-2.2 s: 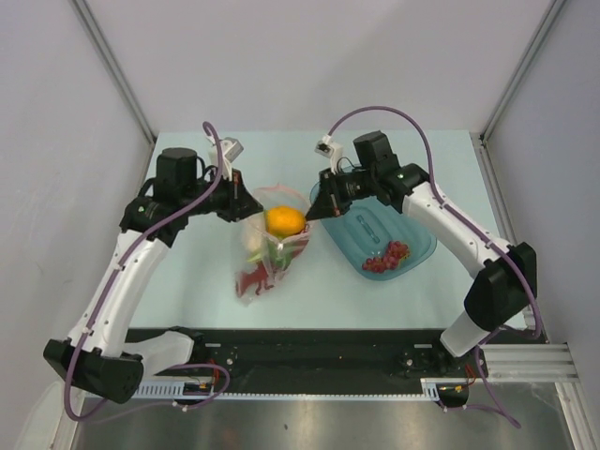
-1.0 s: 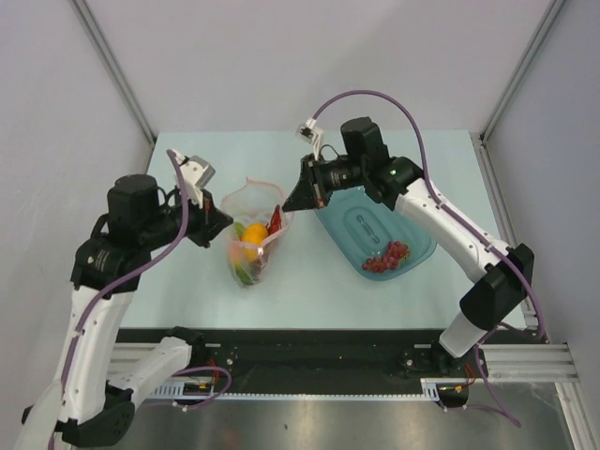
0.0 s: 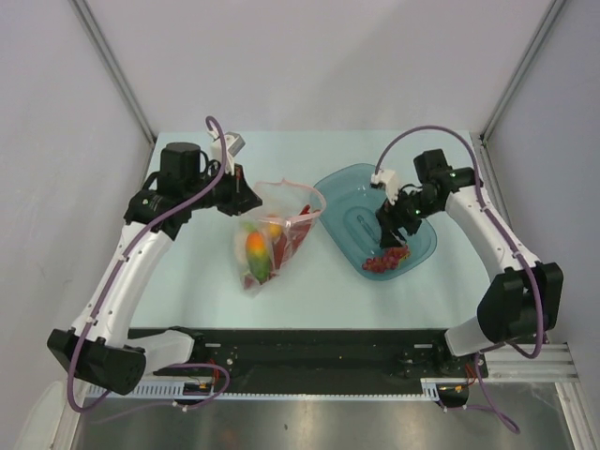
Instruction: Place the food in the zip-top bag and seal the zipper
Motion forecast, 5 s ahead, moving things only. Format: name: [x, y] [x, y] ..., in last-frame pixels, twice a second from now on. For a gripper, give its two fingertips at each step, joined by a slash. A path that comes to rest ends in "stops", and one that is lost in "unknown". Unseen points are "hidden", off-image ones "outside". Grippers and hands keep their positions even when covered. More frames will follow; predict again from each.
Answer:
clear zip-top bag: [276, 231] [276, 231] [276, 231] [276, 231] [276, 231] [275, 232] [275, 238] [276, 238] [275, 239] [267, 240] [258, 241]
bunch of red grapes: [386, 258] [386, 258] [389, 253] [389, 232] [362, 180] [303, 172] [279, 250] stops
red toy lobster: [289, 239] [289, 239] [289, 239] [289, 239] [289, 239] [289, 240] [289, 244] [289, 242] [286, 235] [277, 233] [267, 232]
yellow-orange round fruit: [273, 228] [273, 228] [273, 228] [273, 228] [273, 228] [272, 229] [271, 232] [269, 233] [259, 238] [248, 242] [241, 252]
orange-green mango: [258, 255] [258, 255] [258, 255] [258, 255] [258, 255] [257, 256] [254, 259] [253, 261] [257, 263] [252, 267] [250, 270]
white vegetable with green leaves: [246, 239] [246, 239] [246, 239] [246, 239] [246, 239] [245, 240] [244, 244] [244, 247] [241, 253] [232, 259] [227, 265]
robot's left gripper: [261, 201]/[261, 201] [262, 201]/[262, 201] [262, 201]/[262, 201] [262, 200]/[262, 200] [262, 201]/[262, 201] [262, 201]/[262, 201] [261, 205]/[261, 205] [262, 210]/[262, 210] [254, 207]/[275, 230] [261, 210]/[263, 254] [276, 235]/[276, 238]
robot's right gripper: [381, 246]/[391, 228] [380, 267]/[378, 246] [376, 267]/[374, 259] [384, 238]/[384, 238] [360, 152]/[360, 152] [287, 162]/[287, 162] [273, 214]/[285, 180] [315, 209]/[329, 194] [292, 189]/[292, 189] [273, 201]/[273, 201] [258, 197]/[258, 197]

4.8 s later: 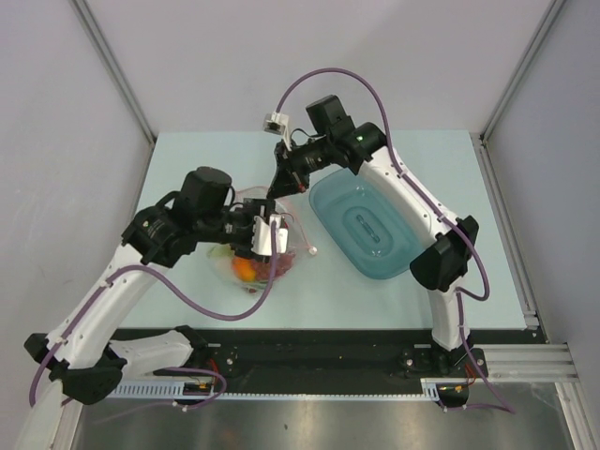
clear zip-top bag: [259, 241] [256, 240] [241, 243] [254, 269] [258, 274] [263, 268] [269, 260] [271, 261] [270, 262] [272, 262] [287, 261]
bunch of red grapes: [276, 258] [278, 249] [262, 248] [268, 264] [275, 272] [284, 266] [291, 254] [293, 254] [296, 255] [297, 255] [308, 255]
red toy lobster: [269, 234] [264, 228] [247, 228] [245, 249] [253, 256] [259, 252] [263, 243] [268, 244] [272, 247] [276, 248] [285, 249]
yellow-orange round fruit: [242, 252] [239, 252] [234, 263] [241, 282] [245, 288] [252, 281] [259, 268] [262, 266] [262, 264] [264, 264] [273, 268]
orange-green mango: [247, 271] [255, 269] [251, 272] [271, 290] [276, 300] [285, 293] [295, 279] [298, 278] [297, 281] [298, 280] [307, 282]
white vegetable with green leaves: [225, 261] [229, 272] [230, 285] [252, 308] [256, 316] [264, 307] [273, 291] [274, 289] [274, 288] [275, 288] [283, 293]
robot's left gripper: [279, 216]/[276, 245] [274, 230]/[274, 230] [258, 228]/[258, 228] [253, 248]/[253, 248] [255, 271]/[255, 271] [251, 257]/[254, 266] [231, 205]/[245, 225] [265, 216]/[270, 231] [295, 227]/[297, 240] [296, 228]/[297, 229] [269, 232]/[269, 233]
robot's right gripper: [267, 198]/[267, 198] [248, 197]/[250, 185] [321, 214]/[331, 190] [282, 237]/[285, 206] [273, 264]/[269, 243] [273, 236]/[273, 236] [284, 228]/[284, 228] [290, 233]/[290, 233] [292, 234]/[292, 234] [297, 230]/[297, 230] [315, 220]/[315, 220]

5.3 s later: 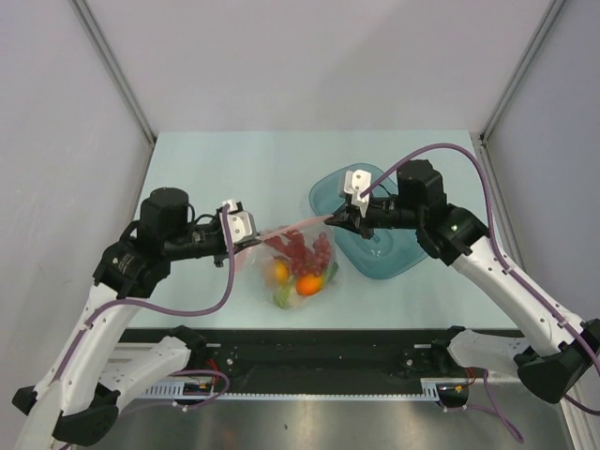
clear zip-top bag: [295, 261] [303, 251] [291, 242] [265, 204] [255, 201] [265, 236] [268, 231] [269, 242] [274, 257] [279, 252] [285, 243]
bunch of red grapes: [314, 255] [324, 248] [311, 242] [286, 206] [271, 193] [274, 217] [280, 228] [288, 250] [294, 251] [299, 247] [305, 242]
red toy lobster: [291, 249] [300, 240] [288, 232] [265, 198] [256, 205] [262, 248] [263, 236] [265, 244] [268, 261] [270, 255] [273, 245]
yellow-orange round fruit: [278, 271] [287, 262] [275, 258] [249, 213] [236, 200] [243, 236] [243, 241] [247, 261] [266, 283] [270, 279] [274, 271]
orange-green mango: [312, 282] [321, 273] [310, 268] [282, 226] [262, 199] [260, 215] [267, 238] [277, 268] [289, 271] [295, 267] [302, 262]
white vegetable with green leaves: [288, 296] [299, 285] [288, 283] [262, 235] [244, 200] [247, 212] [250, 237] [254, 273] [262, 280] [269, 279] [278, 275]
robot's left gripper: [259, 238]/[260, 239] [241, 242]/[241, 243] [229, 233]/[230, 234] [197, 175]/[198, 175] [209, 232]/[209, 233] [220, 283]/[220, 284] [208, 221]/[208, 222] [210, 212]/[216, 223] [218, 212]/[229, 235] [224, 261]/[231, 292] [241, 264]/[245, 279]
robot's right gripper: [326, 219]/[326, 219] [344, 214]/[344, 214] [333, 205]/[333, 205] [297, 162]/[297, 162] [286, 215]/[286, 215] [307, 272]/[307, 272] [307, 226]/[307, 226] [312, 214]/[312, 214] [307, 220]/[307, 220] [309, 214]/[309, 214] [313, 206]/[313, 206]

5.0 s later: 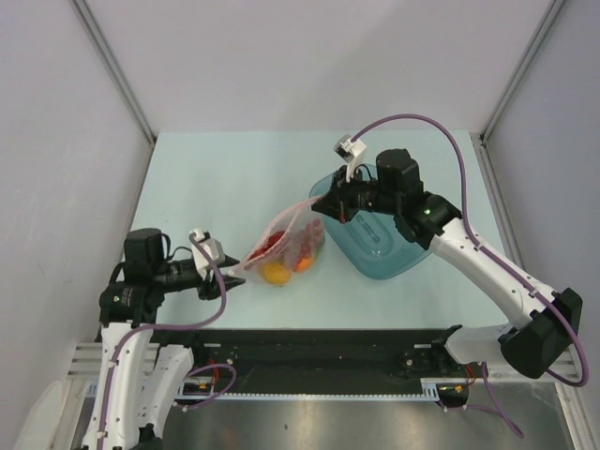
clear zip-top bag: [285, 244] [279, 244] [265, 255] [264, 263] [271, 261] [286, 247] [291, 251] stops
bunch of red grapes: [306, 242] [298, 251] [285, 265] [286, 269] [288, 268] [301, 262] stops
red toy lobster: [273, 246] [268, 244] [262, 251] [263, 256] [266, 252] [279, 241] [280, 245] stops
yellow-orange round fruit: [275, 272] [260, 270] [246, 277] [245, 280] [246, 275] [258, 260] [260, 261] [260, 267] stops
orange-green mango: [303, 262] [290, 271] [272, 286] [271, 290] [273, 287] [282, 277] [284, 279] stops
white vegetable with green leaves: [278, 276] [262, 278] [239, 296] [238, 297] [239, 292] [248, 274] [251, 275] [250, 280] stops
robot's left gripper: [241, 264]/[245, 279] [245, 240]/[246, 241] [246, 240]/[247, 242] [249, 244]/[249, 246] [241, 230]/[248, 253] [237, 217]/[250, 245] [257, 228]/[257, 228] stops
robot's right gripper: [313, 206]/[313, 206] [317, 219]/[333, 195] [281, 228]/[289, 187] [243, 255]/[240, 212] [253, 237]/[253, 237] [270, 223]/[270, 223] [269, 230]/[269, 230] [261, 238]/[261, 206] [255, 230]/[255, 226] [256, 240]/[256, 219] [255, 224]/[255, 222]

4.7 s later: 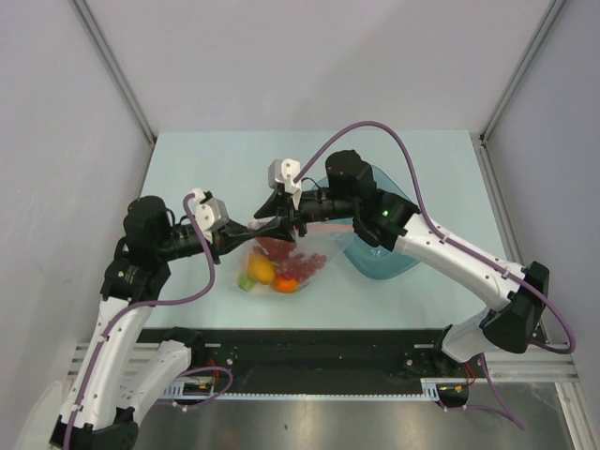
clear zip-top bag: [290, 256] [290, 255] [290, 255] [288, 255] [288, 258] [288, 262] [286, 263] [286, 259] [295, 259] [291, 274] [291, 273]
red toy lobster: [277, 248] [277, 248] [277, 247] [277, 247] [279, 250] [277, 255] [271, 256] [269, 252] [289, 250] [282, 265] [273, 267]
yellow-orange round fruit: [262, 268] [262, 268] [262, 268] [262, 270] [267, 276] [266, 278] [262, 277] [262, 274] [279, 274] [279, 287] [265, 286]
orange-green mango: [287, 283] [287, 283] [287, 283] [288, 283] [293, 286] [292, 290] [288, 291] [288, 288] [301, 284] [306, 286] [294, 297]
white vegetable with green leaves: [252, 283] [252, 283] [252, 283] [253, 286] [258, 293] [257, 295] [253, 293] [254, 291] [263, 290] [269, 305] [259, 302]
robot's left gripper: [258, 232]/[258, 232] [258, 233]/[258, 233] [258, 232]/[258, 232] [257, 233]/[257, 233] [250, 230]/[252, 233] [255, 220]/[261, 236] [261, 232]/[262, 237] [250, 230]/[250, 230] [231, 216]/[231, 216] [247, 210]/[259, 242] [263, 227]/[271, 255]
robot's right gripper: [254, 233]/[254, 217] [259, 227]/[259, 218] [256, 234]/[256, 217] [259, 225]/[259, 224] [288, 220]/[288, 219] [268, 234]/[268, 233] [263, 236]/[263, 235] [272, 231]/[272, 230] [322, 221]/[322, 220] [304, 236]/[304, 236] [289, 245]/[289, 244]

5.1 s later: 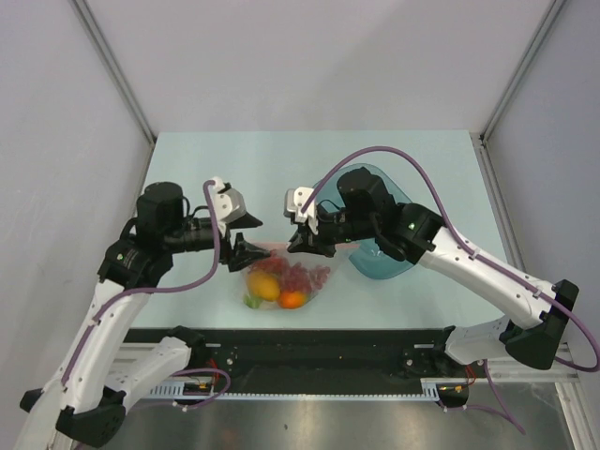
clear zip-top bag: [291, 273] [287, 280] [283, 279] [281, 263] [282, 263] [281, 261] [279, 263] [277, 267] stops
bunch of red grapes: [307, 278] [305, 280] [302, 280] [299, 269] stops
robot's left gripper: [264, 225]/[272, 252] [265, 259]/[265, 259] [257, 261]/[257, 261] [251, 240]/[251, 240] [252, 243]/[252, 243] [252, 242]/[252, 242] [270, 204]/[278, 236] [289, 209]/[292, 233] [319, 227]/[320, 245] [323, 239]/[323, 239] [301, 245]/[301, 245]
robot's right gripper: [288, 246]/[288, 246] [289, 254]/[289, 254] [307, 257]/[307, 257] [342, 246]/[345, 225] [345, 243]/[349, 224] [333, 232]/[333, 232] [329, 235]/[329, 235] [327, 236]/[327, 236] [323, 239]/[323, 239] [325, 239]/[325, 239] [329, 237]/[329, 237]

